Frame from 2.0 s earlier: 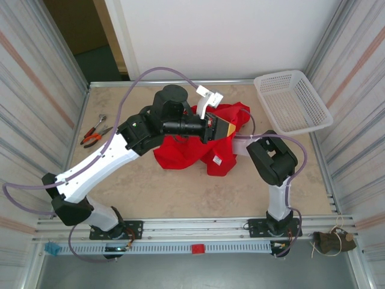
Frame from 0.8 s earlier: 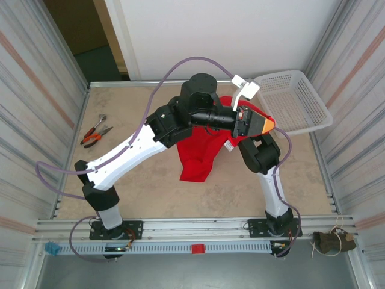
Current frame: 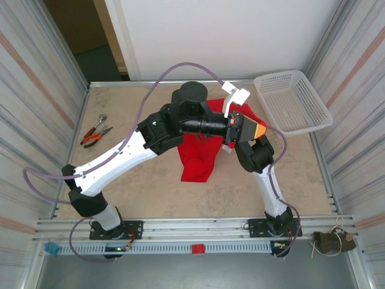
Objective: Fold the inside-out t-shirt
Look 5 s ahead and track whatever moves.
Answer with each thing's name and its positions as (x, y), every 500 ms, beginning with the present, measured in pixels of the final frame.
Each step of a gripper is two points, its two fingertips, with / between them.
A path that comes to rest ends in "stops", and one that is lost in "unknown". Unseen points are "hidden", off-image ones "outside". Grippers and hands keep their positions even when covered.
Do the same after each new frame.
red t-shirt: (211, 135) (206, 138) (201, 131) (198, 123) (199, 117) (206, 119) (213, 122) (219, 126) (221, 130) (217, 129) (215, 124)
robot's left gripper: (264, 131)/(264, 131) (212, 103)/(212, 103) (157, 97)/(157, 97) (152, 110)/(152, 110) (146, 110)/(158, 104) (190, 112)/(200, 114) (173, 116)/(173, 116) (174, 122)/(187, 124) (228, 142)/(234, 145) (203, 156)/(215, 163) (178, 104)/(193, 108)
robot's right gripper: (202, 130)/(202, 130) (197, 134)/(197, 134) (191, 122)/(191, 122) (192, 116)/(192, 116) (196, 93)/(196, 93) (201, 99)/(201, 99) (212, 90)/(212, 90) (212, 83)/(212, 83) (209, 87)/(209, 87) (213, 70)/(213, 70) (215, 65)/(215, 65)

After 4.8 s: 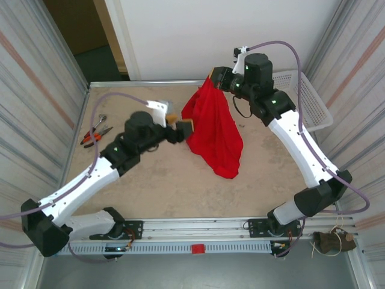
red t-shirt: (215, 126) (215, 123) (214, 125) (215, 125) (216, 126) (211, 125) (197, 128) (198, 112) (197, 113) (194, 126) (191, 140)
robot's left gripper: (178, 118)/(193, 123) (188, 105)/(202, 110) (171, 100)/(186, 100) (185, 113)/(197, 112) (198, 104)/(198, 104) (190, 71)/(190, 71) (192, 79)/(192, 79) (188, 77)/(188, 77) (156, 43)/(156, 43) (190, 98)/(190, 98) (207, 86)/(207, 86)
robot's right gripper: (212, 72)/(212, 72) (217, 64)/(217, 64) (221, 67)/(221, 67) (221, 68)/(221, 68) (235, 73)/(235, 73) (243, 108)/(253, 112) (209, 115)/(218, 115) (208, 99)/(208, 99) (256, 48)/(256, 48) (207, 126)/(215, 125) (201, 125)/(204, 125)

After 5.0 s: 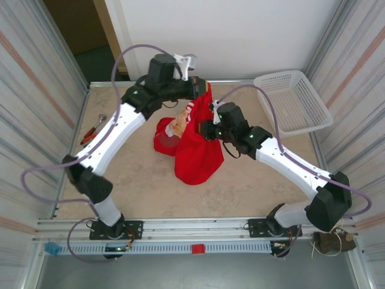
red t-shirt: (191, 140) (197, 144) (203, 149) (203, 149) (198, 146) (200, 149) (200, 149) (200, 149) (200, 149) (196, 145) (194, 143)
robot's left gripper: (207, 86)/(207, 86) (191, 115)/(204, 115) (196, 145)/(209, 151) (195, 139)/(195, 139) (185, 111)/(187, 111) (172, 118)/(185, 119) (165, 126)/(178, 125) (181, 132)/(194, 133) (188, 129)/(196, 130) (191, 117)/(191, 117) (193, 114)/(193, 114)
robot's right gripper: (202, 125)/(204, 125) (237, 140)/(248, 144) (224, 145)/(235, 148) (230, 149)/(230, 149) (219, 168)/(226, 169) (200, 144)/(214, 142) (208, 140)/(208, 140) (204, 128)/(204, 128) (205, 132)/(205, 132) (216, 124)/(225, 127) (199, 127)/(213, 125)

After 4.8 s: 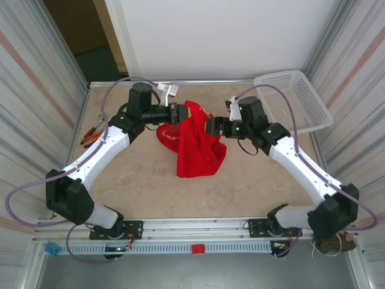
robot's left gripper: (192, 113)/(193, 113) (193, 114)/(193, 114) (176, 110)/(181, 108) (182, 125)/(193, 125) (184, 129)/(197, 132) (198, 125)/(198, 125) (197, 112)/(197, 112) (193, 114)/(193, 114) (186, 112)/(187, 111) (177, 115)/(183, 112) (186, 110)/(196, 114)
robot's right gripper: (207, 126)/(220, 127) (198, 126)/(207, 125) (209, 122)/(209, 122) (210, 123)/(210, 123) (210, 123)/(210, 123) (217, 120)/(217, 120) (220, 115)/(229, 118) (201, 128)/(212, 128) (206, 120)/(206, 120) (206, 115)/(206, 115) (207, 116)/(207, 116)

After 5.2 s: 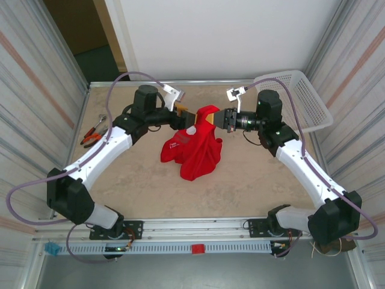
red t-shirt: (195, 145) (196, 144) (193, 138) (193, 140) (194, 139) (196, 137) (202, 133) (202, 134) (200, 142) stops
robot's left gripper: (188, 111)/(197, 117) (203, 115)/(205, 117) (192, 97)/(192, 97) (192, 97)/(192, 97) (194, 99)/(194, 99) (193, 100)/(194, 99) (196, 121)/(203, 124) (196, 116)/(197, 117) (195, 118)/(205, 125) (204, 123)/(210, 125) (196, 111)/(196, 111)
robot's right gripper: (207, 117)/(207, 117) (208, 118)/(208, 118) (215, 117)/(221, 119) (211, 120)/(217, 119) (196, 118)/(203, 117) (201, 103)/(201, 103) (212, 79)/(212, 79) (217, 82)/(217, 82) (208, 98)/(208, 98) (208, 97)/(208, 97) (216, 100)/(229, 104)

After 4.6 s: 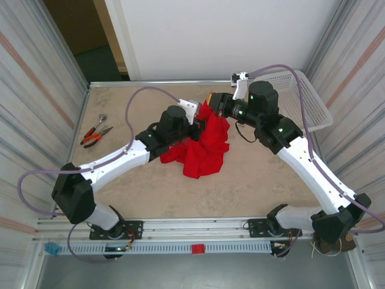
red t-shirt: (200, 143) (198, 142) (197, 140) (197, 139) (197, 139) (197, 140) (197, 140) (196, 135) (195, 131) (192, 131) (188, 130)
robot's left gripper: (205, 122)/(205, 122) (196, 110)/(196, 110) (200, 114)/(200, 114) (192, 117)/(193, 117) (181, 120)/(188, 123) (190, 104)/(195, 104) (198, 100)/(203, 96) (203, 93)/(203, 93) (202, 64)/(202, 64) (196, 51)/(196, 51) (181, 46)/(181, 46)
robot's right gripper: (209, 96)/(209, 96) (212, 111)/(225, 114) (212, 109)/(222, 114) (210, 111)/(210, 111) (210, 94)/(210, 94) (210, 100)/(210, 100) (208, 102)/(208, 102) (208, 103)/(208, 103) (227, 106)/(233, 110) (217, 136)/(227, 142) (210, 134)/(210, 134)

